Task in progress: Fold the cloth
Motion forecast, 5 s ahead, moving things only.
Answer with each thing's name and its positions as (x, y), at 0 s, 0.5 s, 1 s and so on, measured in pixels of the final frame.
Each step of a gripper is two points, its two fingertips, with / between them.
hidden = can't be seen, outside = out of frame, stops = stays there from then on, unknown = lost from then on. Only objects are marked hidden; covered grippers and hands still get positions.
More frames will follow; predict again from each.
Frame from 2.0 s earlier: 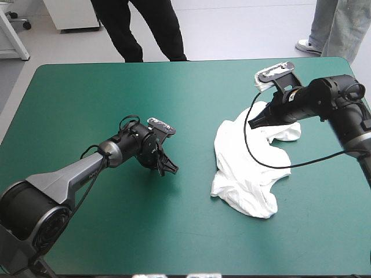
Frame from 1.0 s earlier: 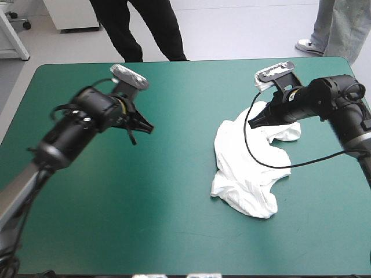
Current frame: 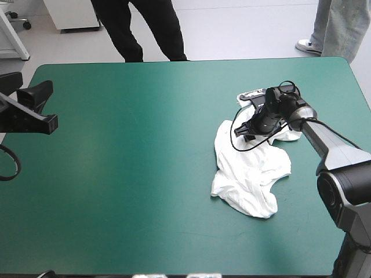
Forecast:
white T-shirt: (250, 161) (248, 161) (206, 174) (187, 177) (185, 177) (185, 177) (185, 177) (185, 177) (185, 177) (185, 177) (179, 162)
left gripper: (21, 73)/(52, 82) (25, 73)/(55, 82) (26, 74)/(56, 83) (25, 75)/(56, 83) (49, 100)/(75, 108) (80, 132)/(100, 141) (112, 165)/(125, 173) (124, 173)/(136, 181) (132, 178)/(140, 184) (134, 181)/(138, 183) (127, 155)/(131, 158)
right gripper: (246, 140)/(257, 136) (242, 141)/(247, 138) (184, 161)/(187, 159) (164, 166)/(173, 160) (189, 159)/(201, 151) (223, 149)/(236, 141) (257, 139)/(271, 132) (257, 151)/(270, 143) (244, 176)/(257, 168) (232, 197)/(241, 191) (233, 162)/(237, 159)

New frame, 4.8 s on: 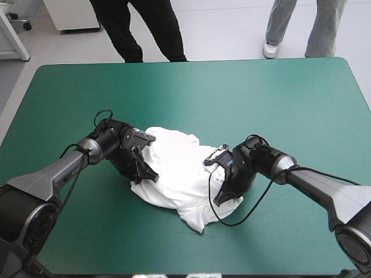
white T-shirt: (185, 177) (171, 138) (182, 94) (193, 124) (201, 166) (200, 168) (199, 165) (197, 159) (197, 156) stops
left gripper: (134, 181)/(138, 183) (116, 114)/(119, 117) (78, 52)/(81, 57) (84, 64)/(87, 69) (105, 94)/(108, 99) (140, 116)/(143, 119) (151, 107)/(153, 109) (149, 103)/(153, 105) (139, 97)/(151, 101) (120, 102)/(135, 106) (123, 172)/(137, 177)
right gripper: (230, 197)/(233, 194) (239, 104)/(242, 101) (304, 23)/(307, 18) (309, 39)/(313, 34) (290, 77)/(293, 72) (245, 100)/(248, 98) (242, 101)/(245, 99) (239, 99)/(243, 97) (251, 86)/(264, 82) (272, 82)/(288, 78) (283, 120)/(299, 115)

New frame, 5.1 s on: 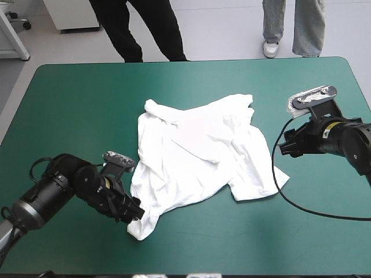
white T-shirt: (197, 156) (197, 156) (197, 156) (197, 156) (198, 150) (205, 133) (208, 126) (217, 132) (224, 161) (215, 185) (207, 186)
left gripper: (126, 197)/(140, 203) (125, 220)/(139, 227) (130, 226)/(139, 231) (136, 228)/(140, 230) (139, 208)/(143, 210) (137, 137)/(140, 140) (100, 77)/(103, 82) (69, 66)/(73, 72) (83, 109)/(86, 114) (123, 125)/(126, 128) (133, 118)/(138, 121)
right gripper: (285, 134)/(301, 129) (273, 148)/(287, 142) (265, 166)/(278, 159) (262, 177)/(272, 171) (265, 162)/(269, 160) (278, 110)/(282, 107) (317, 68)/(321, 62) (353, 52)/(355, 46) (332, 67)/(333, 62) (263, 81)/(267, 77) (238, 90)/(244, 88)

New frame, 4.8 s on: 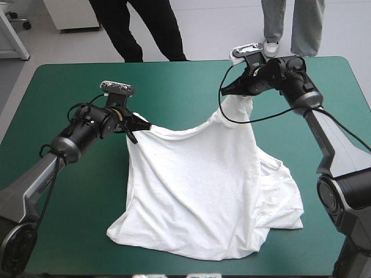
white T-shirt: (209, 188) (205, 183) (204, 181) (204, 181) (204, 180) (206, 177) (208, 174) (216, 169) (233, 160) (251, 152) (255, 149)
left gripper: (133, 118)/(137, 120) (132, 118)/(139, 121) (120, 109)/(131, 112) (102, 93)/(116, 97) (87, 80)/(104, 84) (87, 81)/(105, 85) (87, 82)/(105, 86) (89, 83)/(107, 88) (94, 85)/(111, 90) (98, 86)/(116, 92) (105, 90)/(120, 97)
right gripper: (238, 87)/(242, 85) (237, 94)/(247, 91) (248, 117)/(261, 114) (266, 151)/(280, 148) (283, 179)/(297, 175) (291, 177)/(301, 175) (299, 176)/(306, 175) (311, 165)/(315, 165) (327, 140)/(331, 139) (344, 114)/(348, 113) (342, 86)/(353, 84)

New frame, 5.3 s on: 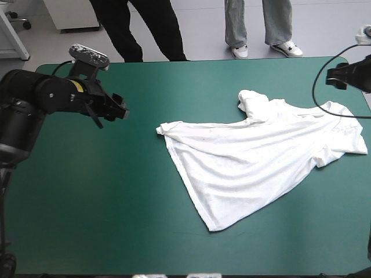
white T-shirt: (255, 149) (255, 149) (255, 149) (255, 149) (255, 149) (255, 149) (255, 149) (255, 149) (255, 145) (252, 136) (219, 111)
left gripper: (110, 94)/(123, 100) (147, 107)/(159, 115) (162, 126)/(173, 133) (165, 127)/(169, 131) (166, 128)/(169, 131) (166, 129)/(169, 132) (166, 129)/(169, 132) (166, 129)/(169, 132) (164, 119)/(167, 122) (159, 98)/(162, 101) (116, 54)/(120, 56)
right gripper: (337, 67)/(354, 65) (256, 125)/(271, 118) (242, 137)/(254, 129) (238, 146)/(251, 136) (225, 182)/(233, 169) (211, 224)/(212, 207) (212, 228)/(212, 217) (211, 224)/(211, 218) (218, 200)/(219, 197) (233, 159)/(236, 156) (287, 82)/(289, 80)

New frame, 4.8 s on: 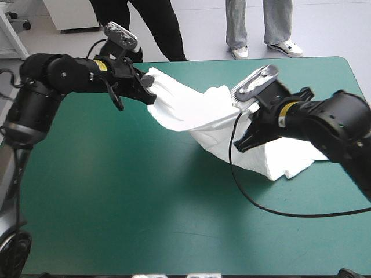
white T-shirt: (241, 125) (185, 90) (192, 88) (211, 67) (210, 36) (204, 80) (206, 106) (207, 131) (207, 151) (205, 162) (205, 164)
left gripper: (150, 77)/(154, 81) (60, 15)/(64, 16) (34, 0)/(39, 0) (104, 0)/(108, 0) (139, 9)/(142, 10) (138, 61)/(142, 63) (140, 118)/(143, 120) (142, 175)/(145, 177) (139, 209)/(142, 211) (125, 220)/(137, 225) (131, 179)/(147, 184)
right gripper: (250, 118)/(253, 114) (347, 23)/(348, 23) (370, 0)/(370, 0) (324, 0)/(327, 0) (292, 10)/(296, 10) (270, 64)/(274, 63) (276, 118)/(280, 117) (282, 173)/(285, 171) (284, 210)/(287, 208) (281, 221)/(293, 218) (282, 174)/(297, 171)

